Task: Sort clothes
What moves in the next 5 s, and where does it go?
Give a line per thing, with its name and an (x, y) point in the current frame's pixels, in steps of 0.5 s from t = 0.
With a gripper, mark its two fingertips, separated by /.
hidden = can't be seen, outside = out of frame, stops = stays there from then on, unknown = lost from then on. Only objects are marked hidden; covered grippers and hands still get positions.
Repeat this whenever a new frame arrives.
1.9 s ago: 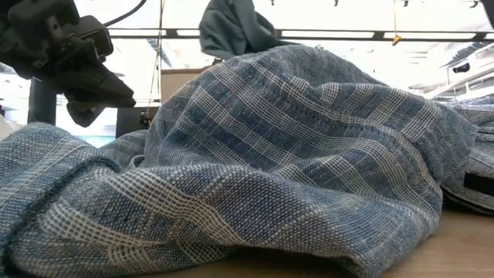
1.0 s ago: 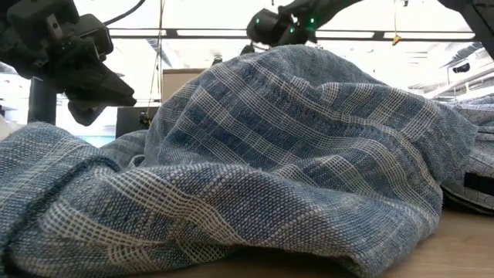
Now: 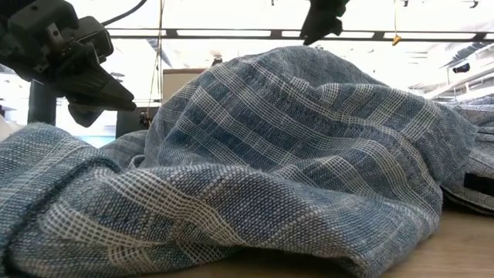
grey-green cloth: hidden hidden hidden hidden (267, 39) (240, 55) (220, 68) hidden hidden hidden hidden
cardboard box: (220, 110) (220, 110) (220, 110) (220, 110) (220, 110) (220, 110) (224, 109) (233, 109) stops
robot's left gripper: (135, 107)/(133, 99) (133, 114)/(130, 110) (133, 114)/(130, 109) (134, 114)/(130, 109) (134, 113)/(131, 108) (135, 110)/(132, 105) (135, 110)/(132, 105) (135, 110)/(132, 105) (138, 105)/(134, 100) (138, 105)/(135, 99) (120, 67)/(117, 60)
robot's right gripper: (303, 37)/(306, 45) (336, 88)/(341, 92) (318, 115)/(321, 115) (299, 48)/(299, 48) outside (214, 21)/(214, 21) (219, 86)/(219, 86) (242, 108)/(245, 111) (256, 73)/(261, 79) (316, 60)/(320, 64) (357, 68)/(361, 75)

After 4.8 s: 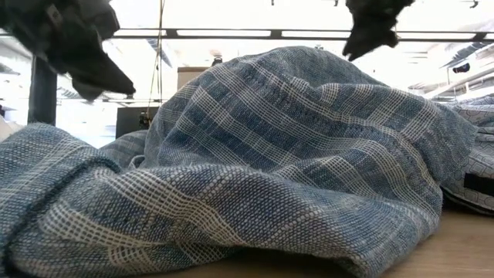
white sock: (8, 133) (8, 133) hidden hidden hidden hidden (17, 130) (102, 93) (196, 45) (230, 45) hidden
robot's left gripper: (134, 90)/(132, 84) (80, 90)/(78, 85) (32, 157)/(32, 156) (65, 104)/(65, 104) (73, 124)/(74, 116) (40, 171)/(38, 169) (25, 140)/(25, 140) (116, 38)/(116, 38) outside (223, 10)/(225, 9) (207, 24)/(209, 20)
robot's right gripper: (345, 55)/(349, 61) (351, 89)/(355, 97) (347, 73)/(349, 83) (346, 70)/(348, 81) (346, 70)/(348, 81) (347, 71)/(348, 81) (347, 71)/(348, 81) (348, 73)/(350, 83) stops

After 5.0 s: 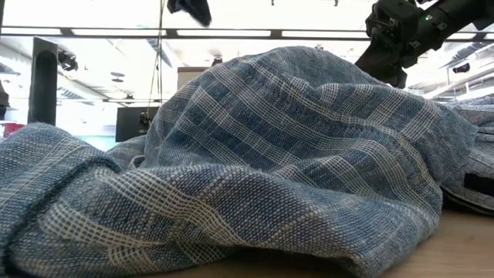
red sock: hidden hidden hidden hidden hidden hidden (137, 88) (203, 26) (222, 32) hidden hidden
robot's left gripper: (207, 24)/(209, 20) (165, 15)/(165, 5) (78, 93)/(78, 86) (4, 141)/(5, 136) outside (66, 171)/(66, 171) (145, 67)/(145, 67) outside (217, 31)/(220, 28) (186, 15)/(189, 11) (126, 21)/(128, 13)

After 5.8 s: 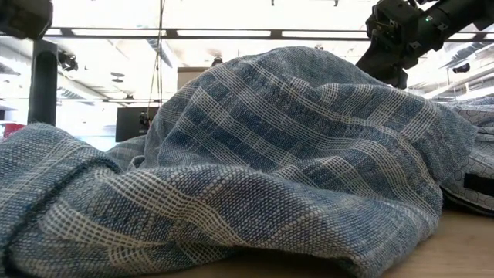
black underwear: hidden hidden hidden hidden hidden hidden hidden (73, 84) (162, 69) (201, 49) (212, 49)
robot's left gripper: outside outside outside outside outside outside (19, 23)/(19, 23) outside outside outside outside

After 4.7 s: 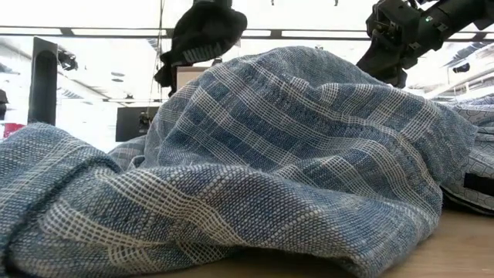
black underwear: (202, 43) (219, 52) (221, 62) (215, 73) (208, 84) hidden hidden hidden hidden hidden hidden
cardboard box: (235, 108) (235, 108) (236, 108) (239, 108) (242, 107) stops
robot's left gripper: outside outside (248, 48)/(248, 48) (254, 116)/(260, 113) (251, 95)/(258, 90) (236, 65)/(242, 59) (229, 88)/(233, 84) (226, 150)/(231, 149) (239, 134)/(245, 133) (258, 85)/(263, 82) (243, 24)/(247, 20)

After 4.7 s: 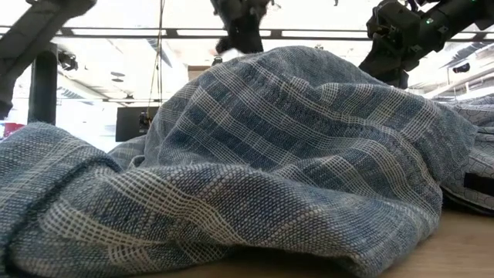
red sock: hidden hidden hidden hidden hidden (126, 131) (195, 44) (239, 43) hidden hidden hidden
robot's left gripper: (256, 60)/(261, 55) (223, 14)/(227, 10) (140, 51)/(146, 48) (110, 139)/(118, 137) (82, 183)/(89, 182) (122, 125)/(122, 125) (202, 11)/(202, 11) (247, 38)/(247, 38) (257, 65)/(261, 62) (224, 33)/(228, 28) (201, 6)/outside

